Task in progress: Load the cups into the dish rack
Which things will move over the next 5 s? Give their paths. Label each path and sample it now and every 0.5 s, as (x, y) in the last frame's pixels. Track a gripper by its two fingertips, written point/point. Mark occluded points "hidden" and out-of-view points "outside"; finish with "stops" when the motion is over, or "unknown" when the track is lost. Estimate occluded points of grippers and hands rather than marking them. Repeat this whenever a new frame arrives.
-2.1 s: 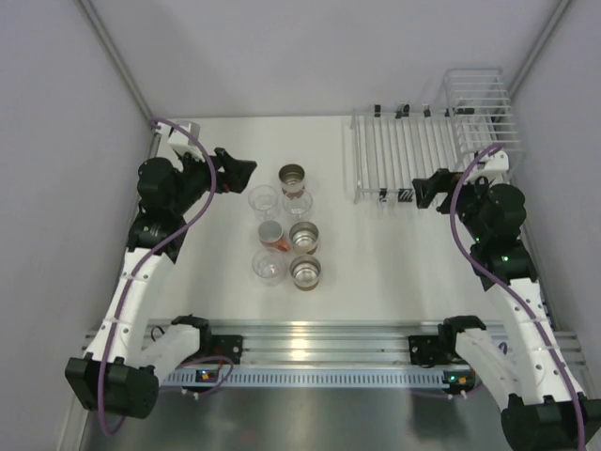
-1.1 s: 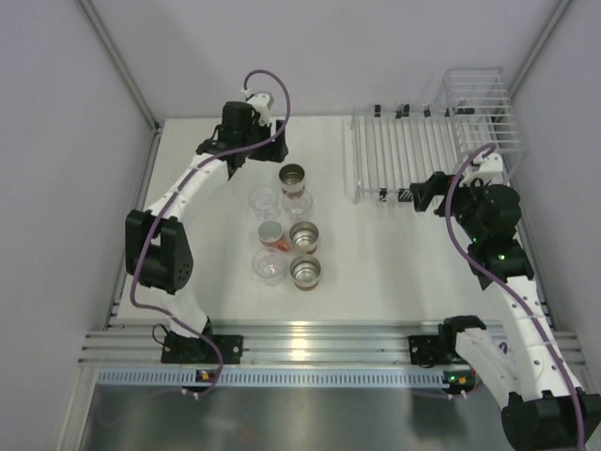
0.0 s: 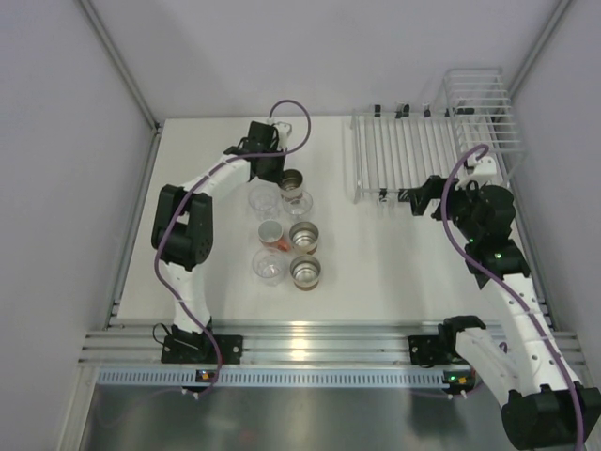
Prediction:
cream steel cup with brown band: (291, 185) (289, 175) (297, 151) (315, 125) (342, 137) (360, 150) (361, 151) (362, 153) (371, 139) (370, 105) (372, 96)
robot's left gripper: (280, 179)/(282, 179) (279, 176)/(279, 176) (279, 121)/(280, 121) (303, 118)/(303, 118) (333, 133)/(333, 133) (351, 145)/(351, 145) (351, 144)/(351, 144) (351, 148)/(353, 149) (329, 162)/(335, 165) (290, 172)/(314, 178) (261, 155)/(294, 164)
robot's right gripper: (409, 189)/(442, 188) (409, 189)/(442, 188) (403, 180)/(432, 178) (386, 148)/(399, 142) (363, 149)/(371, 136) (360, 144)/(366, 131) (360, 142)/(363, 132) (360, 143)/(368, 136) (366, 132)/(382, 128) (367, 76)/(390, 75) (358, 85)/(381, 85)

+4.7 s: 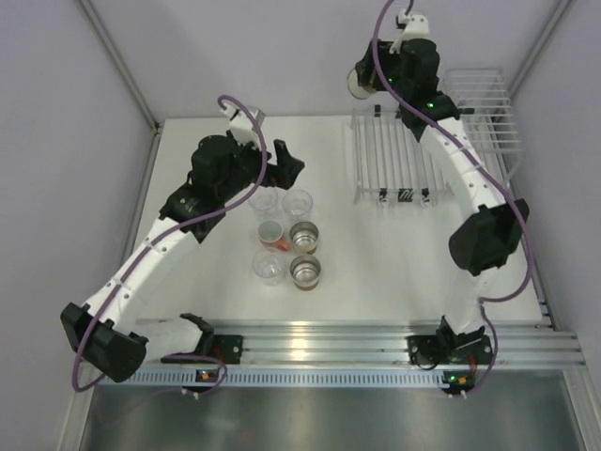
cream steel cup with brown band: (365, 81) (377, 110) (403, 114) (413, 125) (415, 132) stops
robot's left gripper: (271, 155)/(302, 163) (256, 165)/(287, 172) (255, 168)/(286, 175) (255, 169)/(286, 176) (255, 170)/(286, 177) (255, 170)/(286, 177) (253, 170)/(284, 177) (252, 170)/(283, 178) (254, 171)/(284, 183) (275, 186)/(301, 200) (277, 185)/(300, 198)
robot's right gripper: (358, 67)/(382, 67) (371, 99)/(394, 99) (404, 100)/(427, 103) (404, 120)/(426, 122) (410, 125)/(431, 127) (410, 125)/(431, 127) (406, 120)/(436, 122) (402, 96)/(436, 98) (380, 123)/(418, 122) (375, 185)/(411, 180) (380, 205)/(414, 201)

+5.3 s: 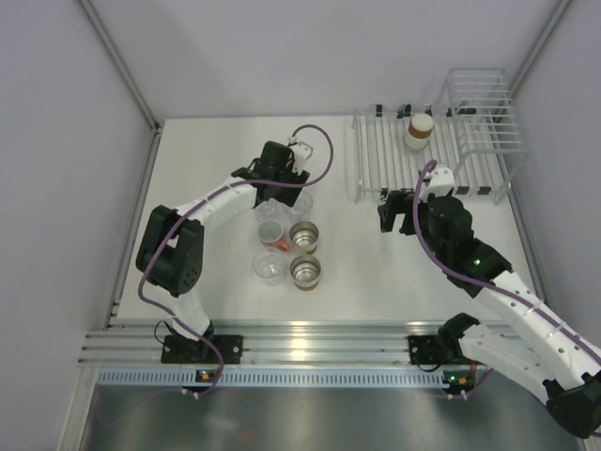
clear plastic cup: (298, 204) (303, 202) (302, 199) (314, 174) (330, 175) (334, 176) (339, 181) (352, 185) (358, 186) (359, 174) (370, 112)
robot's left gripper: (281, 189)/(296, 198) (294, 193)/(294, 193) (291, 189)/(291, 189) (298, 136)/(298, 136) (315, 164)/(315, 164) (313, 164)/(313, 164) (316, 167)/(316, 167) (333, 177)/(333, 177) (341, 177)/(341, 177) (331, 174)/(340, 184) (288, 166)/(312, 176)
robot's right gripper: (380, 207)/(414, 203) (380, 209)/(415, 206) (386, 208)/(421, 206) (378, 198)/(410, 197) (385, 192)/(398, 183) (371, 192)/(373, 184) (373, 193)/(372, 185) (370, 183)/(368, 174) (367, 181)/(365, 175) (366, 180)/(366, 173) (375, 122)/(388, 115)

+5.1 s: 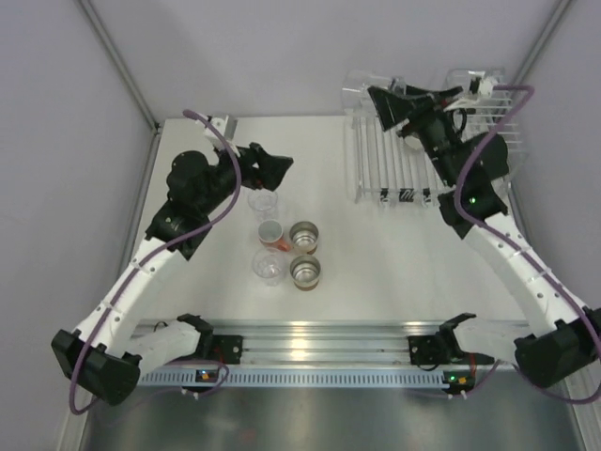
clear plastic cup: (373, 95) (375, 102) (377, 108) (377, 121) stops
clear plastic cup: (264, 202) (264, 202) (264, 202) (264, 202) (264, 202) (264, 202) (264, 202) (264, 202) (266, 208) (269, 213) (270, 191)
robot's left gripper: (265, 152)/(292, 159) (248, 163)/(277, 169) (244, 162)/(273, 167) (244, 162)/(273, 168) (243, 162)/(272, 168) (242, 162)/(272, 168) (242, 170)/(273, 177) (265, 202)/(293, 215) (268, 201)/(293, 213) (276, 206)/(276, 206) (271, 187)/(271, 187)
robot's right gripper: (374, 86)/(392, 83) (353, 87)/(375, 87) (369, 109)/(390, 109) (371, 122)/(392, 122) (370, 123)/(390, 123) (366, 120)/(395, 118) (381, 104)/(416, 103) (396, 147)/(434, 147) (400, 160)/(438, 159) (401, 169)/(438, 168) (405, 171)/(443, 170)

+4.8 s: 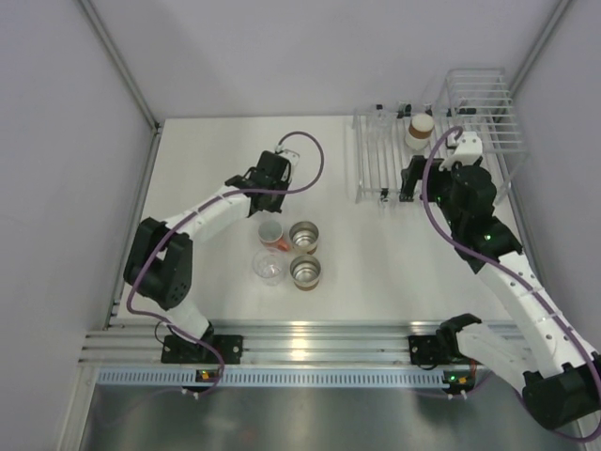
clear plastic cup: (269, 213) (274, 144) (304, 155) (335, 166) (347, 173) (353, 172) (349, 173) (358, 166) (370, 160) (377, 156) (378, 155)
robot's left gripper: (273, 203)/(273, 203) (279, 144)/(279, 144) (304, 157)/(304, 157) (321, 164)/(321, 164) (334, 172)/(334, 172) (339, 171)/(339, 171) (337, 168)/(338, 174) (316, 175)/(329, 184) (254, 157)/(285, 165) (243, 166)/(274, 172) (236, 165)/(268, 169)
robot's right gripper: (403, 170)/(441, 170) (404, 179)/(440, 178) (379, 183)/(395, 178) (382, 176)/(384, 165) (368, 176)/(371, 166) (351, 174)/(353, 167) (346, 173)/(351, 167) (356, 156)/(369, 150) (364, 118)/(390, 117) (369, 161)/(391, 160) (369, 152)/(391, 152)

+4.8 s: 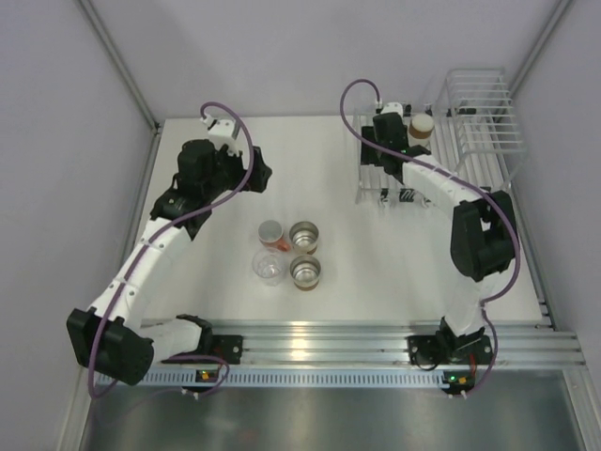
clear plastic cup: (377, 155) (380, 154) (383, 145) (384, 141) stops
robot's left gripper: (238, 165)/(270, 170) (233, 165)/(265, 169) (232, 165)/(264, 169) (233, 166)/(264, 169) (234, 166)/(265, 170) (235, 168)/(266, 172) (233, 169)/(264, 173) (257, 191)/(287, 204) (284, 205)/(309, 222) (287, 210)/(307, 225) (292, 219)/(298, 224)
robot's right gripper: (367, 156)/(389, 155) (371, 154)/(393, 154) (372, 145)/(393, 145) (371, 141)/(392, 140) (367, 141)/(397, 141) (368, 145)/(398, 144) (391, 143)/(425, 145) (412, 162)/(450, 166) (411, 184)/(448, 187) stops

